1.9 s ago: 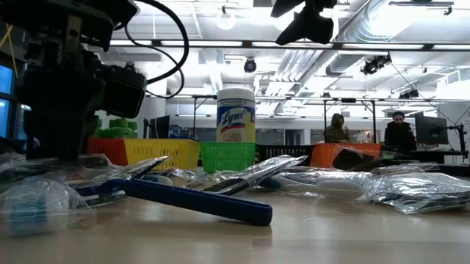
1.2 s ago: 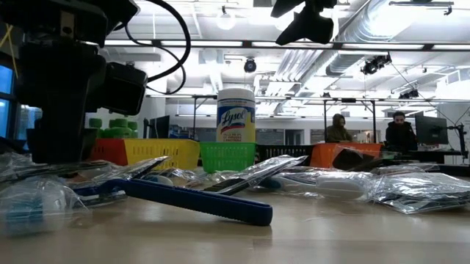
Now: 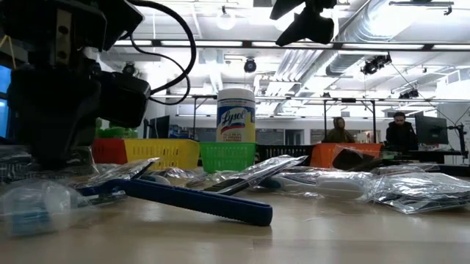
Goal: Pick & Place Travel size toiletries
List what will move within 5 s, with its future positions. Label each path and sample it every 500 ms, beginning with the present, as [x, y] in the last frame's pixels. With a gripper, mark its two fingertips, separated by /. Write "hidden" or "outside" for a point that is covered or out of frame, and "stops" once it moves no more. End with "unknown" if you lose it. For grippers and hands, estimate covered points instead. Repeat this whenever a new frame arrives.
black comb in clear wrapper: [44, 164] [48, 96] [93, 40] [159, 81] hidden hidden hidden hidden hidden hidden hidden
robot's left gripper: [51, 169]/[51, 166] [77, 98]/[77, 96] [148, 37]/[148, 36] [166, 64]/[166, 64] [172, 105]/[172, 104] [171, 103]/[179, 95] [163, 75]/[172, 67] [121, 102]/[137, 89] [108, 148]/[138, 131] [103, 173]/[133, 148] [98, 182]/[126, 155]
robot's right gripper: [271, 22]/[278, 45] [256, 15]/[267, 28] [262, 14]/[271, 32] outside/[278, 14] outside/[278, 15] outside/[280, 18] stops

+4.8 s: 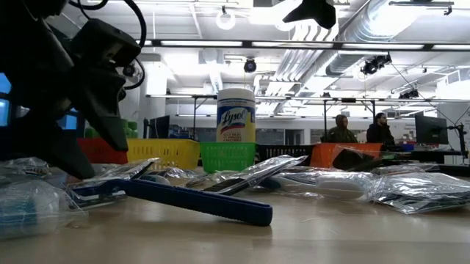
black comb in clear wrapper: [117, 178] [122, 178] [126, 178] [126, 177] [137, 123] [156, 79] [174, 85] [176, 111] [168, 125] hidden hidden
blue disposable razor: [172, 200] [177, 201] [178, 202] [178, 202] [182, 204] [186, 205] stops
robot's left gripper: [97, 177]/[126, 150] [107, 197]/[138, 166] [126, 193]/[155, 163] [137, 189]/[148, 179] [158, 141]/[159, 140] [168, 72]/[168, 71] [191, 77]/[191, 77] [176, 106]/[176, 106] [172, 124]/[174, 122] [163, 126]/[172, 121] [164, 89]/[172, 83]
robot's right gripper: [276, 1]/[282, 21] [276, 0]/[282, 20] [276, 0]/[282, 20] [276, 0]/[282, 20] [276, 0]/[282, 20] [276, 1]/[282, 21] [276, 1]/[282, 21] [276, 1]/[282, 21] [276, 3]/[283, 22] [276, 3]/[283, 22] [305, 7]/[318, 29]

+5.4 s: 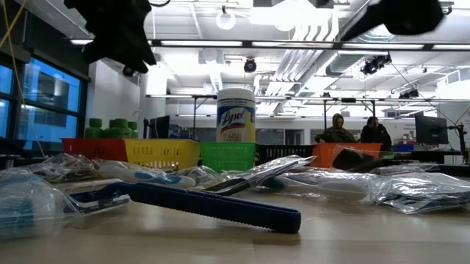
black comb in clear wrapper: [256, 176] [256, 176] [256, 176] [255, 177] [254, 177] [251, 178] [238, 151] [219, 105] [204, 83] [195, 96] [185, 109]
robot's left gripper: [149, 72]/[156, 64] [144, 71]/[150, 64] [142, 72]/[148, 65] [142, 72]/[148, 65] [142, 72]/[148, 65] [142, 72]/[148, 65] [139, 67]/[145, 60] [130, 49]/[135, 40] [128, 49]/[134, 41] stops
robot's right gripper: [318, 13]/[341, 43] [291, 87]/[327, 117] [277, 133]/[313, 160] [266, 152]/[296, 174] [262, 155]/[285, 173] [269, 161]/[279, 168] [266, 160]/[266, 160] [244, 107]/[244, 107] [206, 55]/[206, 55] [195, 74]/[195, 74] [184, 87]/[184, 87]

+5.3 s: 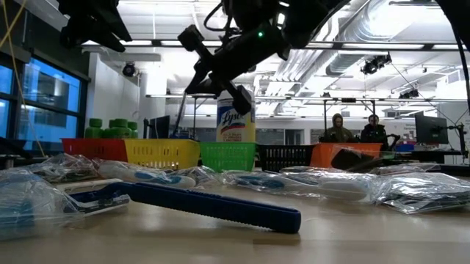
black comb in clear wrapper: [180, 117] [178, 115] [176, 113] [172, 120] [164, 141] [161, 149] stops
robot's right gripper: [185, 89]/[185, 89] [178, 80]/[178, 80] [181, 85]/[181, 85] [172, 90]/[172, 90] [170, 95]/[176, 101] [198, 77]/[208, 87] [341, 84]/[347, 85] [374, 119]/[357, 116] [359, 147]/[343, 140] [357, 176]/[340, 164] [352, 174]/[341, 166]

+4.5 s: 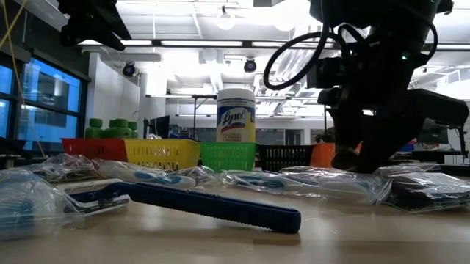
black comb in clear wrapper: [376, 163] [376, 163] [383, 163] [385, 148] [383, 123] [380, 97] [351, 76] [314, 55] [275, 22] [249, 5] [227, 2]
robot's left gripper: [126, 48]/[131, 40] [126, 47]/[131, 38] [128, 48]/[132, 40] [153, 32]/[154, 20] [134, 41]/[129, 29] [121, 44]/[115, 32] [121, 49]/[115, 37] [121, 50]/[115, 37] [121, 51]/[115, 39] [119, 71]/[113, 61] [114, 89]/[109, 80]
robot's right gripper: [357, 176]/[340, 164] [352, 174]/[341, 166] [349, 171]/[345, 169] [361, 173]/[360, 173] [370, 143]/[369, 143] [344, 95]/[344, 95] [318, 78]/[317, 78] [282, 47]/[282, 47] outside outside outside

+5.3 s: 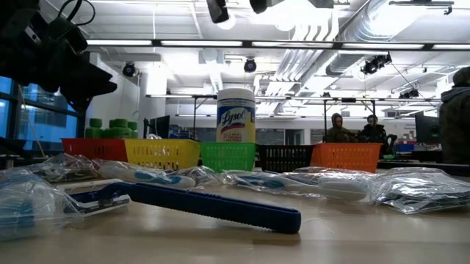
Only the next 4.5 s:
black comb in clear wrapper: [217, 5] [219, 7] [217, 5] [214, 2] [214, 2] [214, 1] [211, 3] [198, 28] [183, 100] [175, 144]
robot's left gripper: [114, 91]/[108, 83] [114, 91]/[108, 83] [117, 88]/[113, 78] [132, 53]/[129, 42] [184, 10]/outside [223, 7]/outside outside [199, 53]/[199, 53] [170, 122]/[171, 122] [159, 125]/[173, 116]

